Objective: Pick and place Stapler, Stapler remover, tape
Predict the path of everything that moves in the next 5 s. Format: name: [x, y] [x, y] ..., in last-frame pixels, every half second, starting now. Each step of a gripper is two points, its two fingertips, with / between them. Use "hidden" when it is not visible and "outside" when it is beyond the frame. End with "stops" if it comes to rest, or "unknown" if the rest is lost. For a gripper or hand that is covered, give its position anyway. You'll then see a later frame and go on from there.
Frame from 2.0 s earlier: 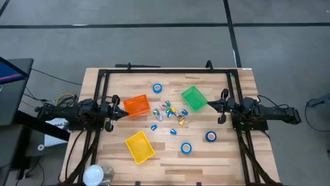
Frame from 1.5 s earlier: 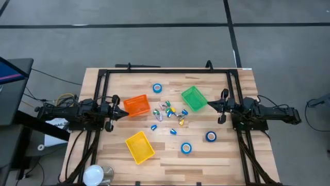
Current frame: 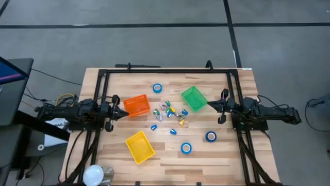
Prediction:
robot's right gripper: [207, 103]/[207, 103] [207, 103]/[207, 103] [207, 103]/[207, 103] [207, 103]/[207, 103] [207, 103]/[207, 103] [207, 103]/[207, 103] [207, 103]/[207, 103] [207, 103]/[207, 103] [211, 99]/[211, 99] [216, 91]/[216, 91] [219, 85]/[219, 85]

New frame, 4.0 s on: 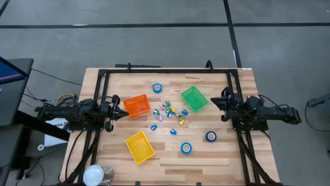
robot's right gripper: [211, 99]/[211, 99] [216, 91]/[216, 91] [219, 85]/[219, 85] [214, 93]/[214, 93] [210, 103]/[210, 103] [210, 116]/[210, 116] [209, 124]/[209, 124] [210, 133]/[209, 130] [212, 139]/[208, 131] [212, 142]/[211, 134] [209, 144]/[209, 135]

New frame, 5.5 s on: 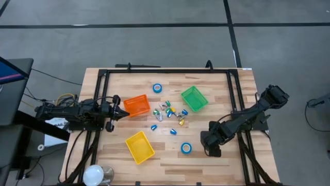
blue tape roll: hidden hidden hidden hidden hidden hidden hidden [198, 102] [196, 93] [194, 96] [191, 98]
robot's right gripper: [210, 147]/[210, 138] [209, 146]/[209, 138] [210, 145]/[211, 137] [210, 143]/[210, 140] [207, 145]/[207, 143] [202, 140]/[202, 138] [197, 125]/[197, 123] [197, 104]/[198, 103] [194, 96]/[194, 95] [191, 99]/[192, 98] [190, 100]/[191, 97]

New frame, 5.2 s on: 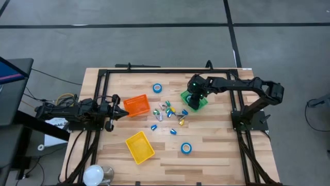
robot's right gripper: [189, 101]/[191, 96] [189, 102]/[191, 96] [190, 118]/[189, 111] [193, 135]/[191, 127] [195, 138]/[192, 130] [195, 138]/[191, 130] [189, 140]/[184, 133] [189, 148]/[183, 141] [191, 154]/[185, 149] stops

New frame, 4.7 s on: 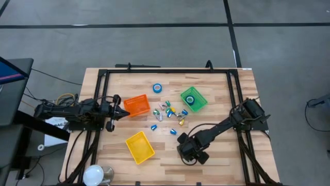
robot's right gripper: [192, 155]/[187, 149] [191, 153]/[188, 150] [186, 152]/[185, 151] [182, 136]/[181, 135] [186, 111]/[186, 109] [193, 101]/[193, 100] [195, 102]/[195, 101] [194, 104]/[194, 103] [194, 107]/[194, 103] [186, 111]/[186, 105] [180, 112]/[180, 106]

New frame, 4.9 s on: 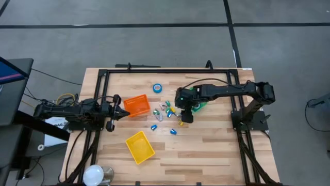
robot's right gripper: [180, 113]/[181, 107] [180, 112]/[181, 107] [180, 113]/[179, 108] [180, 115]/[179, 111] [180, 116]/[179, 113] [178, 115]/[178, 113] [178, 115]/[178, 113] [179, 117]/[178, 115] stops

